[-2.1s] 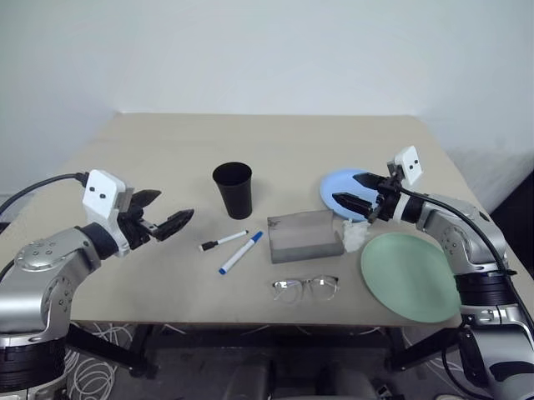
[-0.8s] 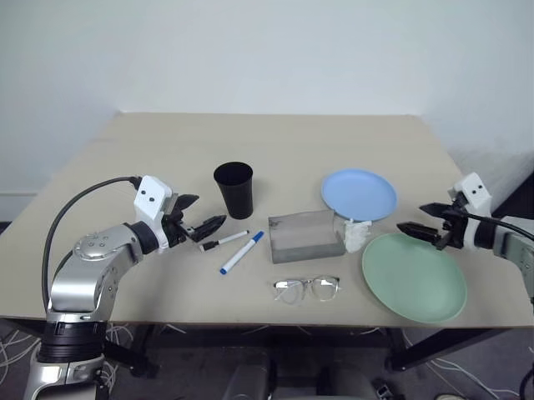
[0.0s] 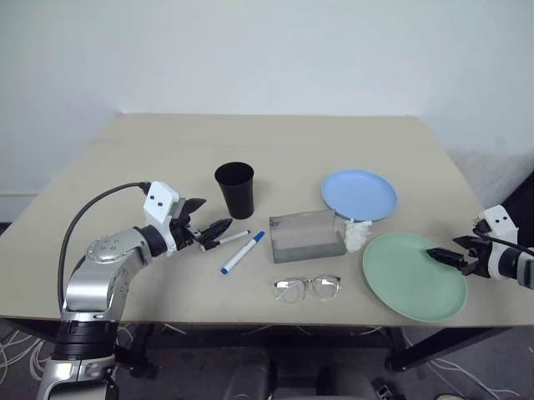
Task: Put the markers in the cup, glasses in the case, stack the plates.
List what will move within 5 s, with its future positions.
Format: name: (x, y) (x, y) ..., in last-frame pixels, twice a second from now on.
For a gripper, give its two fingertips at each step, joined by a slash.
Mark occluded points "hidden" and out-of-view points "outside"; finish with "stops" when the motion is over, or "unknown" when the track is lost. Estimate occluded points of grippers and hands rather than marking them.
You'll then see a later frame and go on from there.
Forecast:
green plate: (415, 277) (415, 277) (400, 262) (380, 215) (359, 184) (357, 184) (354, 186) stops
crumpled white tissue: (356, 235) (356, 235) (355, 233) hidden (355, 231) (353, 229) (353, 228) (352, 227) (353, 226) (351, 220) (352, 200)
right: (452, 240)/(426, 251) (439, 247)/(433, 250) (435, 237)/(431, 239) (420, 201)/(417, 204) (399, 176)/(398, 181) (391, 180)/(388, 189) (378, 194)/(368, 207) (366, 208)/(347, 226) (360, 220)/(343, 235) (351, 220)/(346, 226) (356, 200)/(351, 205)

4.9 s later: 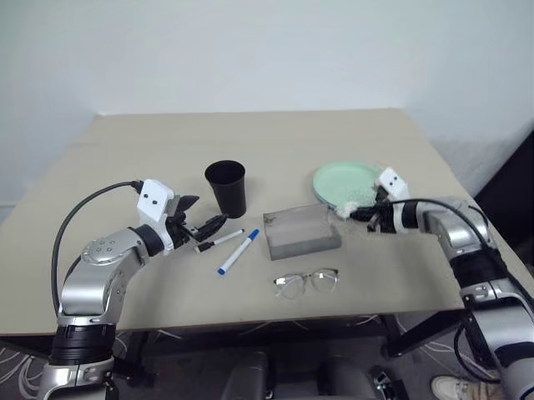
crumpled white tissue: (350, 212) (359, 168) (354, 184) (360, 187) stops
clear-framed eyeglasses: (306, 283) (307, 282) (304, 282) (303, 281) (303, 281) (304, 281) (304, 280) (304, 275) (302, 268) (302, 266) (304, 271)
left: (200, 197)/(228, 215) (200, 195)/(228, 214) (211, 193)/(239, 212) (249, 193)/(270, 221) (283, 225)/(291, 248) (298, 242)/(300, 264) (295, 251)/(298, 273) (295, 262)/(296, 268) (296, 258)/(298, 263) (296, 255)/(298, 261) (296, 249)/(299, 265)
right: (354, 211)/(349, 216) (366, 167)/(359, 173) (380, 159)/(359, 174) (390, 152)/(373, 177) (386, 163)/(376, 191) (384, 169)/(376, 198) stops

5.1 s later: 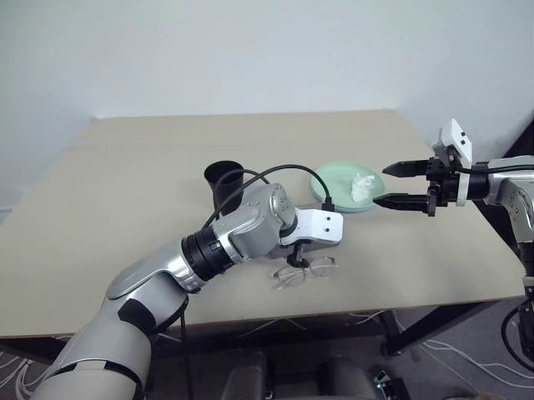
clear-framed eyeglasses: (305, 272) (306, 275) (307, 278) (307, 273) (304, 250) (302, 226) (303, 230) stops
left: (296, 248)/(299, 266) (299, 250)/(302, 271) (302, 254)/(305, 276) (302, 262)/(304, 267) (298, 240)/(299, 245) (295, 217)/(297, 222) (298, 220)/(300, 225) (298, 219)/(300, 228) (296, 205)/(303, 221) (286, 183)/(297, 201) (278, 185)/(289, 204)

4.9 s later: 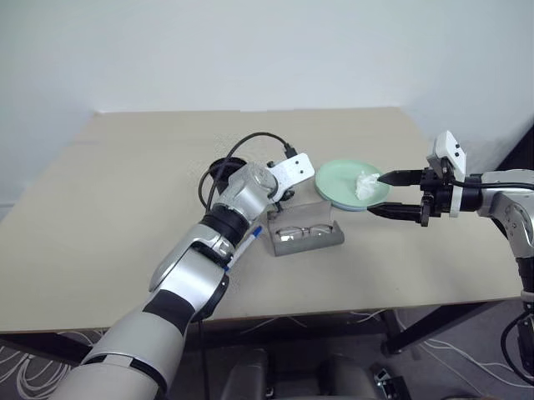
green plate: (353, 183) (353, 183) (351, 183) (351, 183) (351, 183) (348, 182) (341, 178) (331, 174) (320, 170) (324, 170) (326, 169)
crumpled white tissue: (367, 186) (367, 186) (365, 186) (365, 186) (365, 186) (363, 184) (355, 181) (345, 176) (335, 171) (337, 171) (339, 170)
gray glasses case: (305, 228) (307, 238) (306, 237) (306, 237) (306, 237) (306, 236) (302, 232) (296, 226) (290, 220) stops
blue-capped marker: (243, 248) hidden hidden (243, 247) (243, 247) (244, 246) (241, 224) (227, 173) (213, 122) (218, 147) (223, 166)
black-capped marker: hidden hidden hidden (224, 237) (223, 237) (223, 238) hidden hidden (212, 227) stops
left: (275, 179)/(288, 198) (288, 208)/(295, 227) (278, 210)/(291, 229) (245, 227)/(261, 241) (233, 243)/(249, 254) (239, 242)/(249, 249) (239, 220)/(244, 223) (224, 171)/(230, 173) (209, 123)/(216, 123) (212, 148)/(222, 156) (213, 169)/(226, 184)
right: (377, 179)/(366, 208) (375, 179)/(365, 208) (373, 175)/(363, 205) (371, 177)/(361, 206) (369, 177)/(359, 206) (368, 177)/(358, 206) (367, 177)/(357, 206) (365, 177)/(355, 207) stops

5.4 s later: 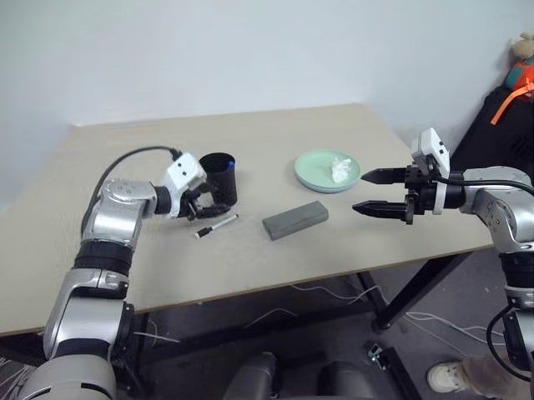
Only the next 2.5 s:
black-capped marker: (216, 227) (219, 225) (231, 216) (224, 160) hidden hidden
left: (214, 185)/(230, 208) (217, 216)/(229, 232) (232, 211)/(238, 219) (224, 158)/(229, 161) (215, 133)/(231, 138) (209, 136)/(239, 145)

